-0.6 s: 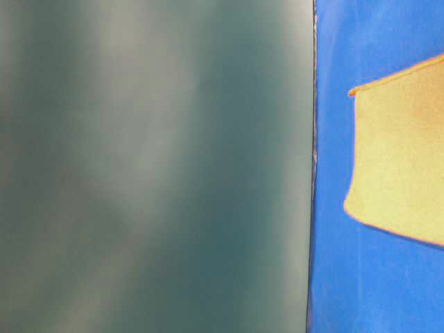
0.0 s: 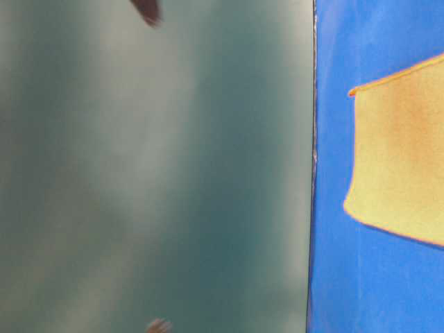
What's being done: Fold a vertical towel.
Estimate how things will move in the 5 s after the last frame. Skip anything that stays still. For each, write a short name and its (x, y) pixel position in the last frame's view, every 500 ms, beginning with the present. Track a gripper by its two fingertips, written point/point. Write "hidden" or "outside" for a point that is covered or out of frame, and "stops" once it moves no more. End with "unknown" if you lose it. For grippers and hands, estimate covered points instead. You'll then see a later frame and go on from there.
orange towel: (404, 153) (404, 153) (404, 153) (403, 153) (395, 151) (383, 149) (380, 147) (384, 143) (388, 140) (398, 139) (406, 140)
left gripper: outside outside (351, 205)/(356, 209) (359, 205)/(363, 208) (342, 202)/(347, 205) (310, 197)/(314, 200) (309, 198)/(315, 202) (332, 204)/(338, 208) (354, 210)/(361, 215) (394, 213)/(401, 218) (413, 219)/(424, 227)
right gripper: (152, 25)/(157, 22) (256, 65)/(260, 61) (359, 105)/(363, 100) (361, 108)/(365, 104) (344, 109)/(348, 105) (315, 108)/(319, 104) (310, 100)/(315, 96) (323, 86)/(328, 82) (335, 73)/(340, 68) (368, 69)/(375, 63) (385, 67)/(395, 59)

